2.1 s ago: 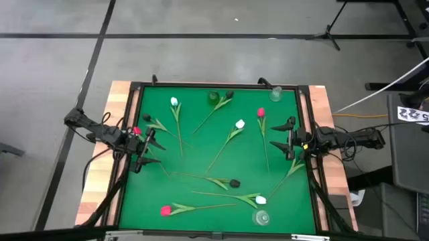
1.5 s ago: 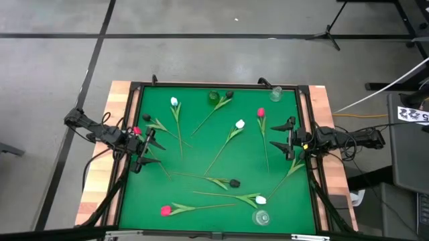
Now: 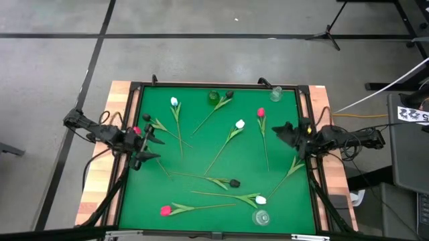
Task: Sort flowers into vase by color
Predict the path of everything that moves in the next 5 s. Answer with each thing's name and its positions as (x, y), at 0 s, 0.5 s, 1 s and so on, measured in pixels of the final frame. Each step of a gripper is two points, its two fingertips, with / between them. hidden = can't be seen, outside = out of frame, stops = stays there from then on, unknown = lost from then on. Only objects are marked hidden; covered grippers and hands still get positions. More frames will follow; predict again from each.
robot's left gripper: (164, 144)/(160, 155) (138, 124)/(129, 133) (127, 102)/(119, 111) (138, 103)/(131, 109) (141, 103)/(134, 109) (142, 103)/(136, 108) (145, 105)/(138, 109) (147, 107)/(141, 111) stops
robot's right gripper: (276, 133)/(272, 128) (293, 106)/(287, 105) (290, 104)/(288, 104) (301, 104)/(295, 100) (285, 106)/(294, 102) (271, 136)/(284, 133) (264, 133)/(276, 130) (260, 135)/(271, 133) (257, 135)/(267, 133) (258, 137)/(265, 135) (261, 137)/(262, 137)

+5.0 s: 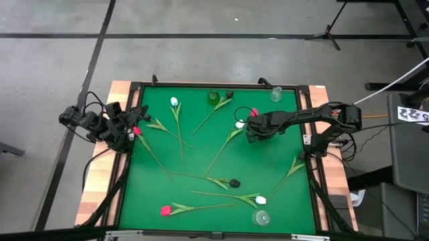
red tulip: (263, 136) (269, 110) (276, 84) (287, 66) (282, 54) (290, 57) (290, 62) stops
robot's right gripper: (261, 137)/(262, 137) (253, 126)/(253, 126) (265, 88)/(265, 88) (289, 71)/(289, 71) (280, 53)/(280, 53) (289, 57)/(289, 57) (290, 64)/(290, 64) stops

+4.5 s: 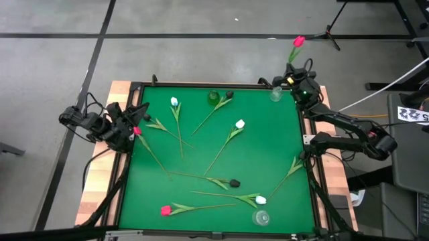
red tulip: (289, 62) (290, 62) (290, 62) (290, 62) (290, 62) (290, 62) (289, 62) (288, 62) (288, 70) (285, 71) (285, 72)
robot's right gripper: (288, 64)/(288, 64) (288, 62)/(288, 62) (289, 64)/(289, 63) (290, 62)/(291, 62) (289, 64)/(289, 64) (289, 62)/(289, 62) (288, 64)/(288, 64) (286, 64)/(286, 64) (287, 71)/(287, 71) (285, 73)/(286, 73) (283, 76)/(283, 76)

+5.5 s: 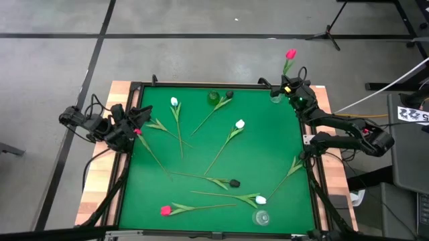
red tulip: (284, 73) (279, 70) (277, 67) stops
robot's left gripper: (153, 107)/(152, 111) (153, 107)/(152, 111) (153, 107)/(153, 112) (154, 107)/(153, 112) (164, 123)/(160, 129) (171, 147)/(168, 154) (154, 123)/(147, 132) (151, 124)/(147, 133) (147, 120)/(143, 129) (147, 123)/(145, 131) (147, 123)/(145, 132)
robot's right gripper: (283, 75)/(283, 75) (281, 76)/(286, 75) (282, 72)/(289, 71) (275, 69)/(281, 65) (270, 79)/(275, 72) (258, 96)/(262, 89) (204, 134)/(207, 127) (168, 145)/(171, 138) (158, 156)/(162, 149) (159, 165)/(163, 157) (161, 168)/(164, 161)

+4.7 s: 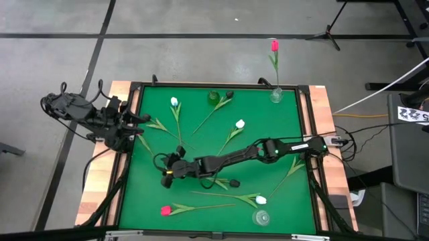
red tulip: (150, 151) (150, 151) (150, 151) (150, 151) (150, 151) (150, 151) (150, 151) (152, 151) (156, 149) (161, 147) (166, 145)
robot's left gripper: (147, 123)/(145, 132) (147, 124)/(145, 132) (145, 128)/(146, 137) (142, 133)/(146, 143) (141, 138)/(148, 146) (154, 153)/(153, 163) (157, 155)/(154, 165) (156, 158)/(155, 162) (159, 160)/(159, 160) (167, 148)/(167, 148) (178, 132)/(178, 132)
robot's right gripper: (157, 166)/(161, 159) (162, 168)/(166, 161) (166, 165)/(169, 157) (187, 125)/(192, 115) (196, 123)/(201, 113) (196, 126)/(201, 116) (197, 128)/(202, 117) (198, 128)/(203, 117) (201, 127)/(206, 117) (231, 130)/(236, 121) (239, 135)/(244, 126)

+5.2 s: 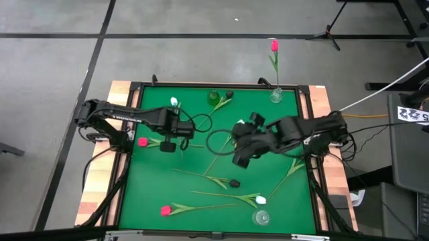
red tulip: (168, 144) (168, 144) (168, 144) (168, 143) (170, 141) (179, 133) (187, 126) (191, 123) (196, 118) (202, 113) (209, 108)
robot's left gripper: (174, 130)/(174, 130) (172, 133)/(172, 139) (167, 138)/(167, 148) (166, 142)/(166, 146) (165, 142)/(165, 143) (176, 135)/(176, 136) (186, 126)/(186, 127) (187, 126)/(187, 126) (192, 117)/(192, 117) (206, 100)/(205, 101) (213, 97)/(213, 98)
robot's right gripper: (232, 145)/(236, 136) (228, 157)/(231, 147) (228, 157)/(231, 147) (228, 157)/(231, 147) (229, 156)/(231, 147) (236, 152)/(237, 141) (227, 141)/(229, 127) (219, 137)/(222, 123) (230, 116)/(232, 108) (227, 106)/(230, 100) (225, 106)/(229, 100)

